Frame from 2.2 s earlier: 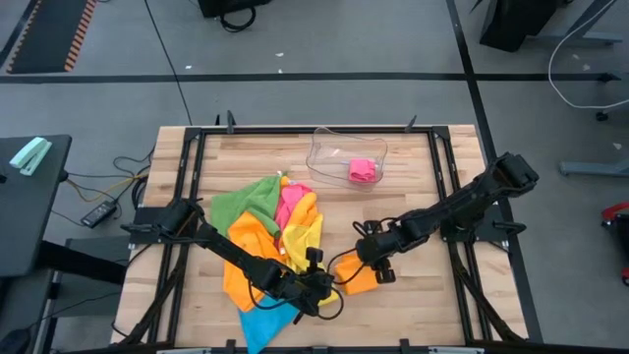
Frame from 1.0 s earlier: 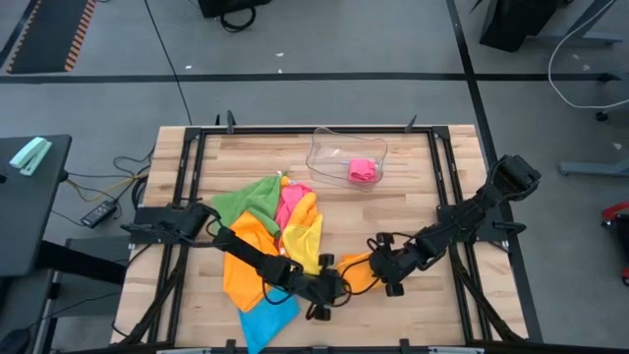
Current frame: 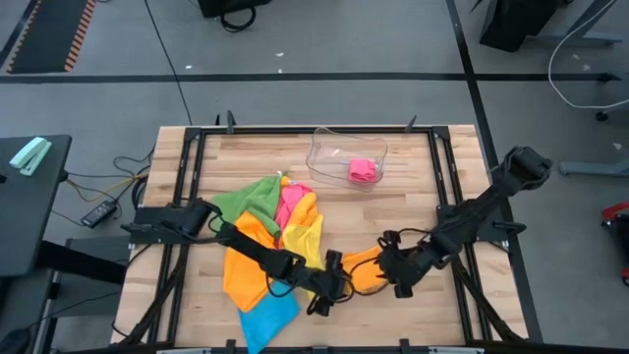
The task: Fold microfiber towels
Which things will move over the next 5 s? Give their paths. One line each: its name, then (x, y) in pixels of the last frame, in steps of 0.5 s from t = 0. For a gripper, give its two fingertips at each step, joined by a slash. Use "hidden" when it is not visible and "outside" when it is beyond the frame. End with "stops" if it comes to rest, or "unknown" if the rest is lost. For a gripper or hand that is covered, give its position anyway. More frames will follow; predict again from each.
robot's left gripper: (351, 278)/(347, 296) (348, 276)/(342, 293) (346, 277)/(342, 292) (346, 277)/(342, 291) (346, 275)/(344, 289) (345, 275)/(344, 289) (347, 273)/(346, 291) (349, 267)/(352, 292) (353, 256)/(358, 281) (356, 252)/(362, 276) (356, 260)/(358, 278)
robot's right gripper: (377, 276)/(375, 264) (369, 286)/(367, 273) (366, 296)/(359, 277) (375, 282)/(368, 265) (372, 267)/(363, 255) (364, 264)/(361, 259) (365, 263)/(365, 261) (366, 264)/(366, 261) (369, 262)/(369, 259) (370, 269)/(370, 266) (368, 270)/(368, 267)

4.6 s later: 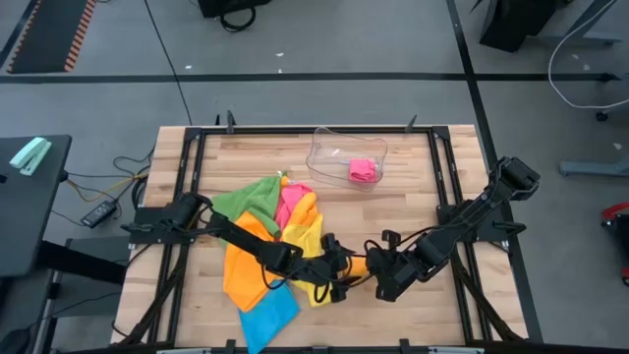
folded orange microfiber towel: (356, 266) (356, 268) (359, 274) (356, 247) (351, 199) (346, 151) (343, 151) (343, 151) (344, 150) (349, 158) (354, 180)
robot's left gripper: (356, 254)/(361, 279) (355, 261)/(357, 277) (355, 269)/(355, 270) (340, 241)/(340, 242) (334, 203)/(335, 204) (331, 148)/(332, 149) (340, 147)/(341, 148) (333, 156)/(333, 157) (331, 150)/(332, 151) (336, 153)/(337, 154) (341, 188)/(341, 190)
robot's right gripper: (370, 269)/(370, 266) (368, 270)/(368, 268) (372, 278)/(372, 268) (384, 263)/(384, 251) (383, 247)/(384, 238) (383, 240)/(384, 232) (381, 237)/(384, 229) (381, 235)/(383, 228) (381, 236)/(383, 228) (379, 227)/(381, 219) (372, 220)/(375, 200)

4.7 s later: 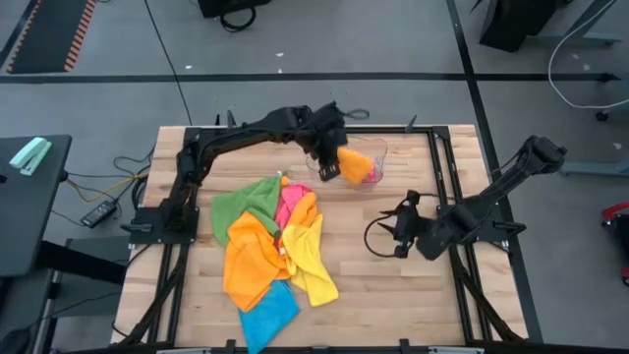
folded orange microfiber towel: (353, 164) (354, 190) (356, 216) (355, 217) (359, 229) (366, 246) (384, 224) (398, 220) (388, 216) (378, 211) (376, 215)
robot's left gripper: (338, 164)/(339, 165) (343, 198)/(343, 199) (344, 212)/(344, 213) (343, 214)/(343, 216) (342, 220)/(342, 226) (334, 216)/(333, 229) (343, 242)/(340, 252) (340, 247)/(340, 252) (362, 249)/(362, 252) (377, 220)/(377, 232) (375, 203)/(376, 224)
robot's right gripper: (378, 222)/(380, 212) (366, 218)/(370, 193) (355, 218)/(357, 192) (356, 223)/(356, 206) (358, 229)/(358, 228) (373, 252)/(373, 251) (390, 233)/(390, 232) (407, 228)/(407, 227) (395, 223)/(395, 222) (380, 220)/(380, 219) (374, 222)/(374, 220)

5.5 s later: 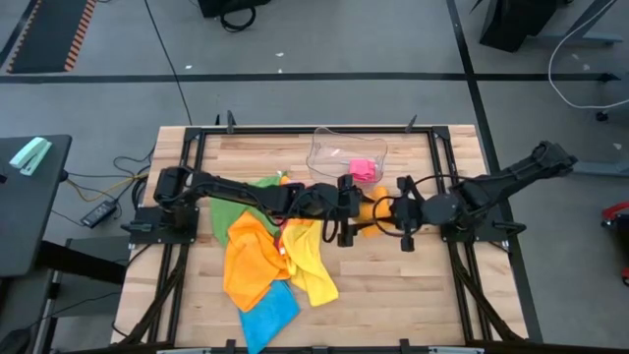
folded orange microfiber towel: (374, 212) (372, 211) (370, 210) (368, 208) (367, 205) (362, 219) (358, 235) (355, 247) (358, 252) (359, 259) (361, 265)
robot's left gripper: (374, 203)/(375, 224) (373, 204)/(372, 225) (372, 206)/(372, 224) (371, 212)/(371, 222) (368, 215)/(368, 218) (357, 216)/(356, 220) (354, 236)/(352, 240) (352, 251)/(350, 255) (352, 256)/(351, 260) (353, 258)/(353, 261) (354, 268)/(355, 272)
robot's right gripper: (372, 217)/(372, 215) (370, 214)/(370, 212) (369, 217)/(369, 215) (369, 220)/(369, 217) (371, 224)/(371, 214) (381, 219)/(381, 203) (381, 227)/(380, 208) (380, 244)/(378, 227) (364, 253)/(363, 237) (358, 264)/(357, 247) (364, 272)/(364, 262)

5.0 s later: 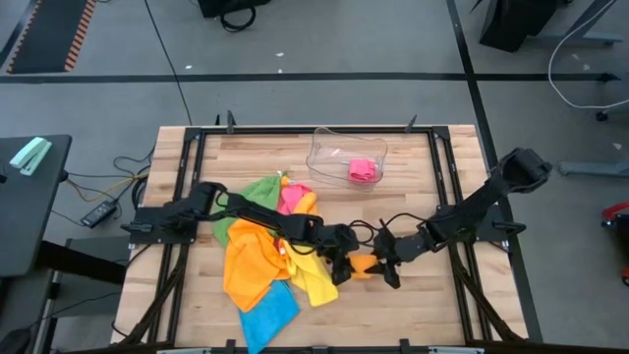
folded orange microfiber towel: (361, 265) (361, 268) (358, 262) (355, 252) (359, 245) (364, 238) (366, 233) stops
robot's left gripper: (354, 268)/(355, 272) (355, 271)/(356, 278) (350, 253)/(351, 267) (352, 247)/(350, 262) (352, 235)/(352, 246) (359, 232)/(359, 242) (362, 231)/(363, 249) (360, 224)/(362, 240) stops
robot's right gripper: (364, 272)/(364, 262) (365, 271)/(365, 262) (365, 265)/(366, 256) (361, 255)/(363, 246) (364, 243)/(366, 234) (372, 238)/(375, 229) (371, 234)/(375, 226) (371, 239)/(375, 230) (381, 243)/(380, 228) (380, 249)/(373, 234) (371, 240)/(363, 227)

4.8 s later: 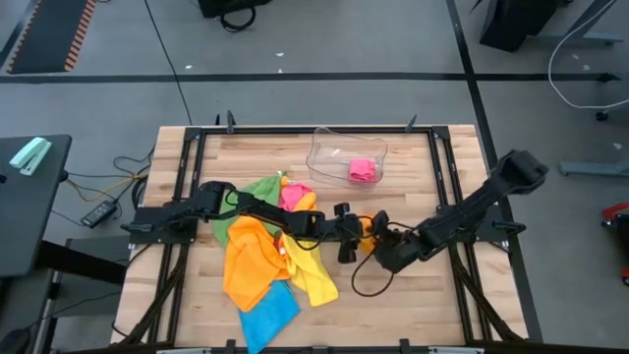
folded orange microfiber towel: (368, 233) (368, 234) (368, 234) (369, 237) (370, 240) (371, 242) (374, 242) (381, 245) (391, 251) (390, 245) (380, 259)
robot's left gripper: (362, 227)/(364, 239) (362, 226)/(364, 238) (361, 229)/(362, 240) (359, 229)/(360, 245) (360, 228)/(363, 245) (360, 233)/(361, 240) (364, 245)/(364, 246) (369, 244)/(369, 245) (383, 256)/(383, 257) (381, 250)/(381, 251) (372, 265)/(372, 267)
robot's right gripper: (374, 243)/(366, 229) (368, 239)/(361, 229) (365, 238)/(363, 235) (365, 231)/(365, 229) (365, 232)/(365, 229) (366, 235)/(366, 233) (372, 239)/(371, 228) (383, 246)/(381, 233) (388, 242)/(386, 230) (388, 242)/(387, 230) (385, 254)/(384, 241)

